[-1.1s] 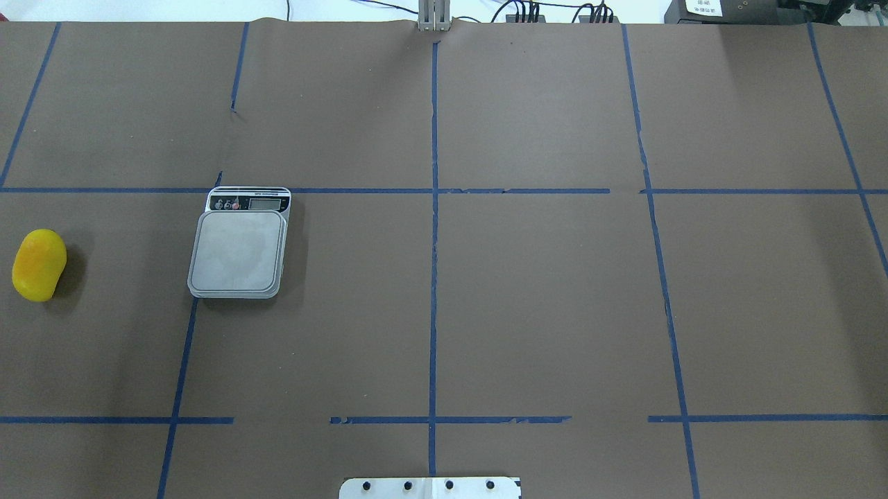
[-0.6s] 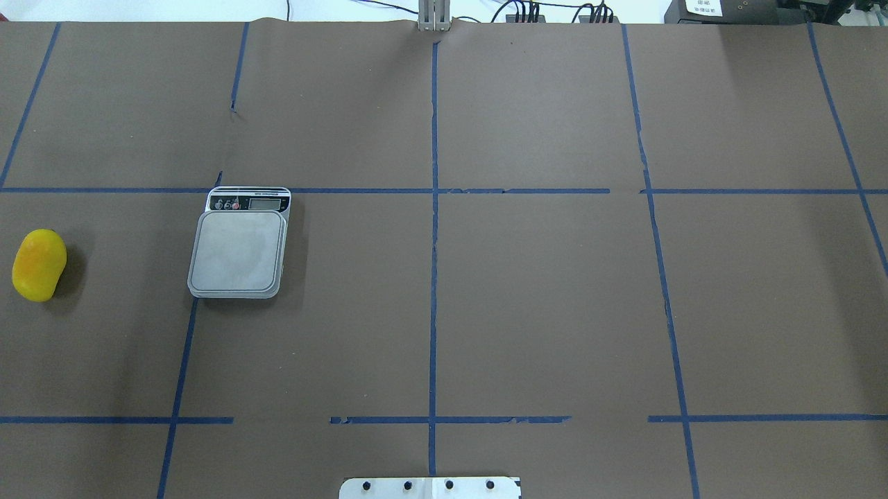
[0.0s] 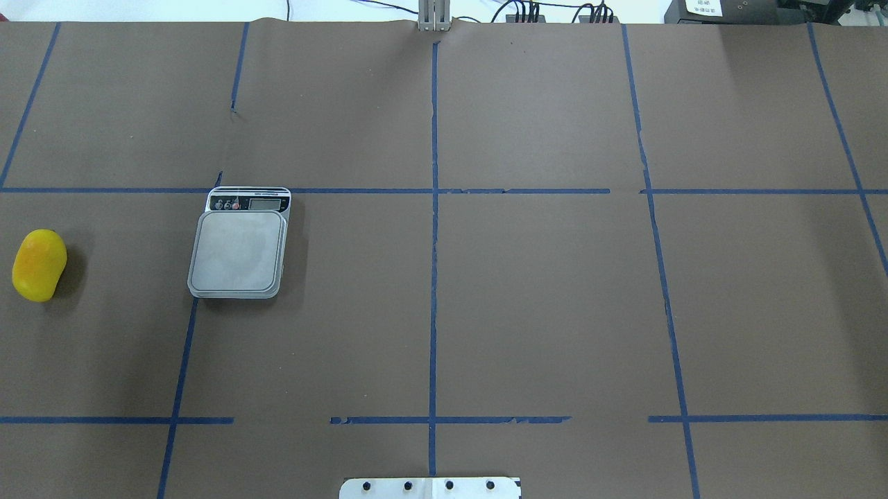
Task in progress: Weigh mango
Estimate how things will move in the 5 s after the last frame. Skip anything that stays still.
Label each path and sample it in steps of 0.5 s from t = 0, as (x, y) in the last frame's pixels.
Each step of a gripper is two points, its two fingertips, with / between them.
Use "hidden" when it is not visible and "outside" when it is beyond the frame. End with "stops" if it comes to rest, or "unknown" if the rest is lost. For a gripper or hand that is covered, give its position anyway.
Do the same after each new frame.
yellow mango: (39, 265) (39, 265) (39, 265) (39, 265) (39, 265) (40, 264) (43, 263) (96, 228) (146, 218) (189, 225) (214, 229)
black robot gripper: outside (29, 229)/(0, 226) (52, 251)/(6, 251) (59, 258)/(11, 258) (63, 261)/(14, 261) (65, 265)/(15, 263) (69, 266)/(18, 263) (122, 229)/(71, 226) (171, 218)/(122, 215) (212, 225)/(166, 222) (240, 225)/(189, 223)

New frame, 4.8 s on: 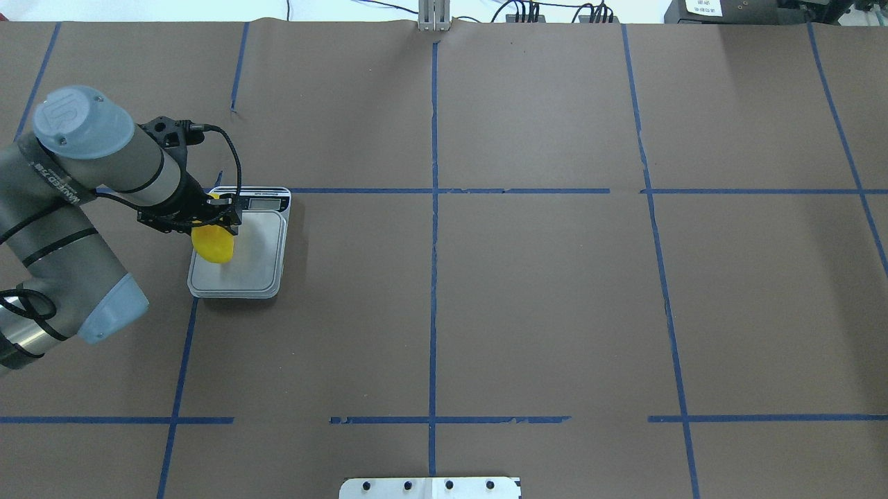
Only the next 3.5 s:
black robot gripper: (236, 229)/(191, 226) (231, 215)/(175, 212) (150, 169)/(97, 162) outside outside outside outside outside

